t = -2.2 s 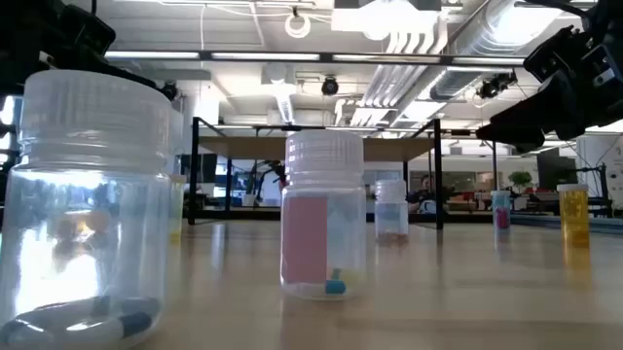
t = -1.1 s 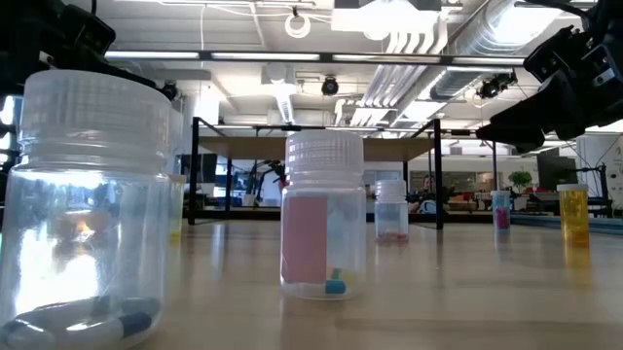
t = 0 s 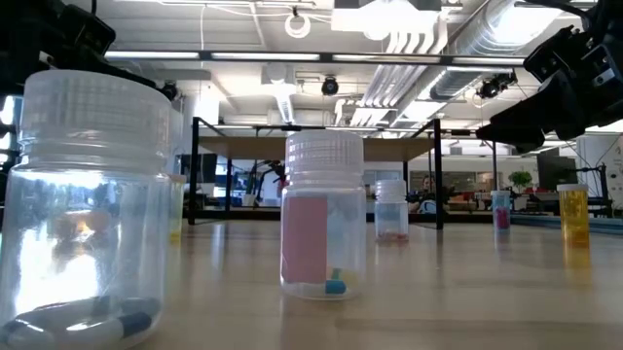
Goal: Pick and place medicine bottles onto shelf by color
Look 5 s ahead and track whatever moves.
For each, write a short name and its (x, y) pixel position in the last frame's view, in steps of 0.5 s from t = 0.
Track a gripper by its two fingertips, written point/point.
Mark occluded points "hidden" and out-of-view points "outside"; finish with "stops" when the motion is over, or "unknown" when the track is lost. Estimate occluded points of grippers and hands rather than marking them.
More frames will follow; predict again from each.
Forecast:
robot's left gripper: (170, 97)/(156, 89) (170, 97)/(156, 89) (170, 97)/(156, 89) (171, 93)/(158, 80) (176, 94)/(162, 77) (182, 64)/(168, 46) (148, 52)/(121, 25) (86, 74)/(47, 40) (73, 117)/(42, 96) (65, 158)/(36, 150) (66, 173)/(40, 170)

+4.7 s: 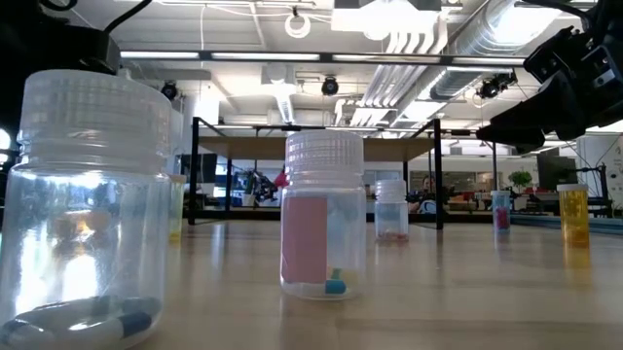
pale yellow pill bottle with white cap: hidden hidden hidden hidden hidden (235, 61) (255, 96) (251, 126) stops
robot's left gripper: (66, 166)/(39, 161) (69, 178)/(46, 178) (62, 186)/(45, 188) (74, 172)/(62, 171) (187, 80)/(184, 76) (232, 55)/(235, 54) (253, 88)/(258, 88) (249, 121)/(252, 121) stops

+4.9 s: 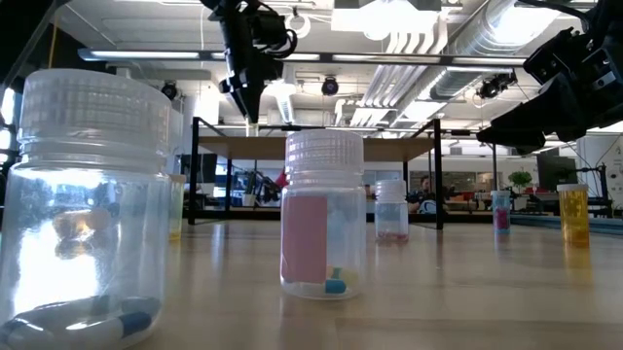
robot's left gripper: (249, 122)/(253, 121) (246, 128)/(250, 128) (248, 129)/(252, 129) (252, 127)/(257, 127) (258, 92)/(264, 89) (257, 82)/(259, 76) (247, 82)/(247, 74) (240, 87)/(237, 75) (240, 78)/(235, 64) (240, 81)/(235, 69) (236, 87)/(232, 75)
robot's right gripper: (489, 128)/(476, 139) (489, 128)/(476, 139) (489, 129)/(476, 139) (489, 129)/(476, 139) (489, 129)/(476, 139) (489, 129)/(476, 139) (489, 129)/(476, 139) (484, 111)/(471, 124) (476, 54)/(464, 73) (443, 44)/(435, 62) (424, 105)/(417, 116)

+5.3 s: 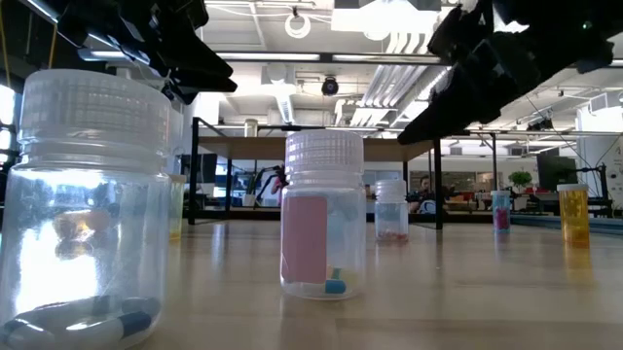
clear bottle with red pills: (391, 211) (391, 211) (391, 211) (391, 211) (378, 150) (379, 95) (397, 82) (392, 103) (383, 129) (384, 135) (384, 135)
robot's left gripper: (236, 88)/(232, 75) (236, 88)/(232, 76) (237, 89)/(233, 77) (237, 88)/(233, 77) (236, 90)/(232, 79) (236, 92)/(232, 82) (236, 92)/(232, 82) (235, 93)/(232, 82) (233, 97)/(229, 87) stops
robot's right gripper: (403, 135)/(397, 143) (385, 184)/(382, 185) (383, 194)/(381, 194) (384, 194)/(383, 195) (372, 134)/(373, 140) (376, 64)/(380, 70) (401, 64)/(408, 67) (382, 96)/(389, 98) (375, 128)/(381, 129) (377, 131)/(385, 132) (372, 115)/(383, 118)

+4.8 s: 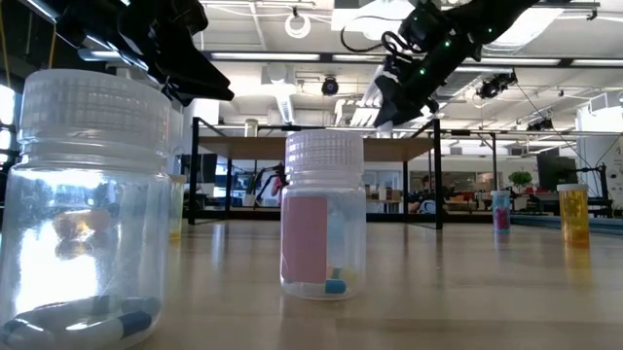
robot's left gripper: (233, 97)/(229, 87) (227, 108)/(222, 97) (184, 138)/(175, 124) (87, 148)/(55, 128) outside outside outside outside outside outside outside
robot's right gripper: (373, 126)/(384, 128) (371, 100)/(382, 103) (370, 75)/(379, 80) (369, 73)/(378, 78) (368, 71)/(377, 78) (367, 70)/(377, 77) (365, 68)/(374, 75) (364, 67)/(374, 74) (364, 67)/(373, 74) (364, 67)/(373, 74) (356, 55)/(363, 65)

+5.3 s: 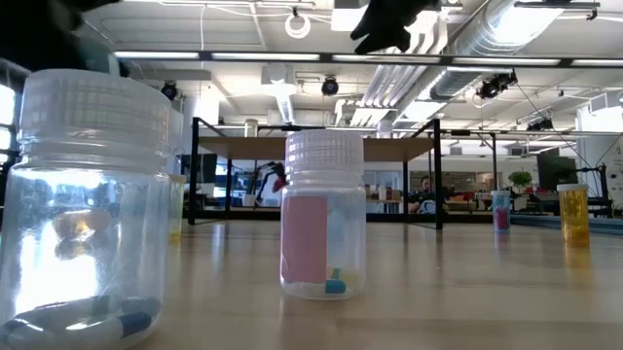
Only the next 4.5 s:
light blue pill bottle with white cap: (99, 68) (171, 100) (206, 116) (218, 107) (224, 101) (227, 99) (230, 97) (231, 95) stops
robot's left gripper: (128, 112)/(117, 105) (199, 133)/(195, 130) (216, 140)/(214, 138) (232, 124)/(229, 121) (234, 121)/(232, 118) (242, 112)/(239, 109) stops
robot's right gripper: (351, 38)/(355, 53) (339, 38)/(340, 53) (294, 59)/(291, 70) (247, 54)/(247, 67) (220, 60)/(223, 74) (217, 65)/(219, 80) (219, 74)/(221, 84) (221, 79)/(223, 85) (222, 80)/(224, 87) (237, 72)/(238, 85)

